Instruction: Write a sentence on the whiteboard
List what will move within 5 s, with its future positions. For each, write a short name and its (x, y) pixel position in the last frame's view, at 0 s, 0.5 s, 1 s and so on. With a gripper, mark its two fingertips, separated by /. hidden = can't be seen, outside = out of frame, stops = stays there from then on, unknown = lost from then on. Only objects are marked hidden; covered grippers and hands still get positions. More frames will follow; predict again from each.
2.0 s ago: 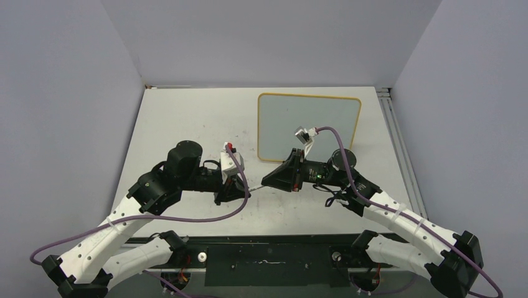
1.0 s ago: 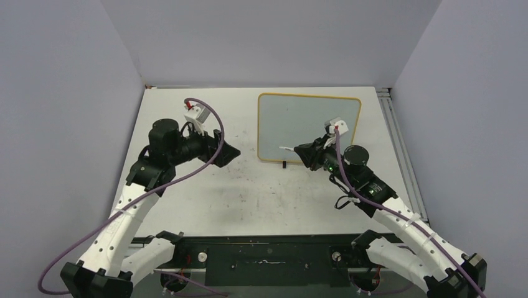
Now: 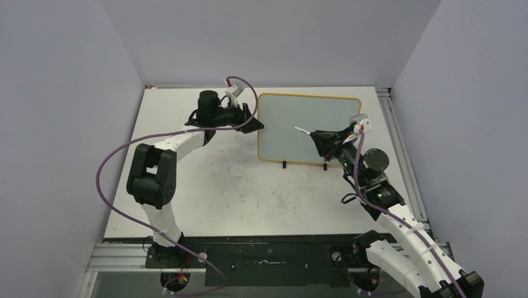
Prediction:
white marker pen: (309, 133) (307, 134) (306, 135) (305, 136) (295, 132) (286, 129) (278, 126) (276, 124) (282, 120) (277, 124) (277, 129)
robot's left gripper: (256, 121)/(263, 125) (260, 129)/(262, 130) (262, 141)/(263, 142) (258, 148)/(263, 153) (259, 141)/(262, 145) stops
robot's right gripper: (312, 132)/(316, 131) (310, 134)/(314, 132) (311, 136)/(315, 134) (310, 135)/(313, 133) (289, 138)/(292, 135) (283, 131)/(287, 130) (281, 125)/(285, 124) (279, 123)/(283, 122) (286, 120)/(290, 118) (281, 124)/(284, 122) (278, 126)/(282, 124)

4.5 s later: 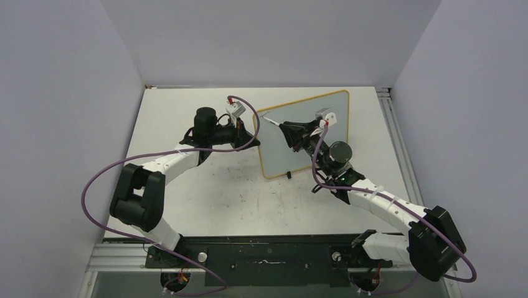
white marker pen: (277, 124) (277, 129) (277, 134) (277, 137) (278, 134) (279, 132) (283, 128) (289, 125) (287, 126) (284, 130) (284, 135)
robot's right gripper: (281, 124)/(284, 122) (278, 126)/(282, 124) (280, 128)/(283, 127) (282, 136)/(285, 135) (281, 132)/(284, 130) (282, 130)/(286, 129) (285, 128)/(289, 127) (292, 124)/(296, 123) (290, 126)/(294, 125) (287, 128)/(290, 126) (287, 135)/(290, 133)

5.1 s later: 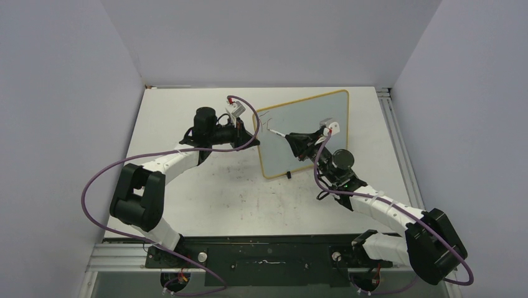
white marker pen: (284, 136) (286, 132) (288, 128) (288, 132) (289, 135) (291, 133) (293, 130) (292, 129) (293, 132) (293, 129) (290, 125)
robot's right gripper: (288, 134)/(291, 133) (291, 129)/(294, 127) (291, 126)/(295, 125) (291, 134)/(294, 133) (294, 134)/(298, 133) (298, 132)/(301, 131) (296, 129)/(299, 128) (295, 126)/(298, 125) (296, 134)/(299, 133) (297, 125)/(300, 124) (293, 123)/(297, 122)

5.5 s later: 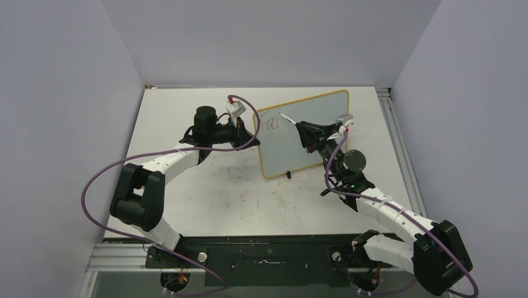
robot's right gripper: (298, 123)/(302, 121) (296, 128)/(299, 126) (299, 126)/(302, 125) (302, 124)/(306, 123) (298, 123)/(301, 122) (298, 126)/(302, 125) (301, 134)/(304, 133) (302, 120)/(306, 119) (301, 121)/(305, 120) (303, 132)/(307, 131) (302, 127)/(306, 126)

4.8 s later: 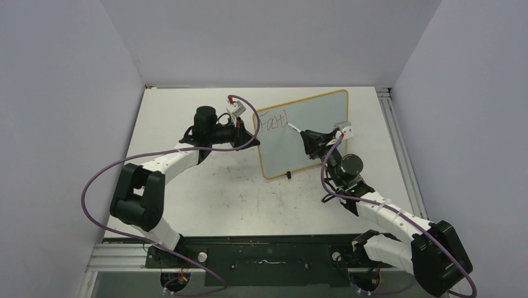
white marker pen: (300, 131) (300, 126) (305, 124) (305, 132) (308, 133) (312, 128) (314, 127) (314, 126) (315, 126) (314, 117) (315, 116)
robot's right gripper: (303, 131)/(307, 130) (303, 125)/(307, 124) (308, 124)/(311, 123) (307, 133)/(311, 132) (310, 133)/(314, 133) (317, 127)/(321, 126) (316, 121)/(320, 120) (317, 128)/(320, 127) (318, 130)/(322, 129) (316, 116)/(320, 115) (322, 113)/(326, 113)

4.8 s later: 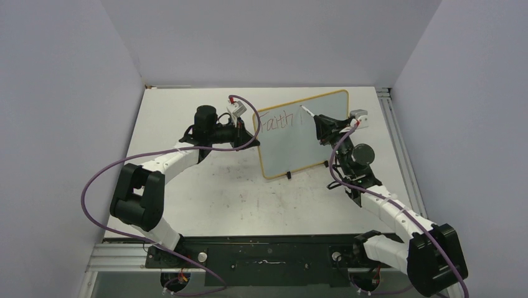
white marker pen: (314, 115) (319, 117) (318, 123) (318, 129) (317, 125) (318, 120) (321, 119) (322, 124) (323, 128) (328, 127) (313, 136)
robot's right gripper: (317, 115)/(320, 114) (322, 117)/(326, 117) (320, 119)/(323, 119) (320, 129)/(324, 129) (321, 123)/(325, 123) (320, 120)/(324, 119) (323, 118)/(327, 118) (324, 126)/(328, 125) (325, 127)/(329, 127) (327, 130)/(331, 130) (327, 126)/(331, 125)

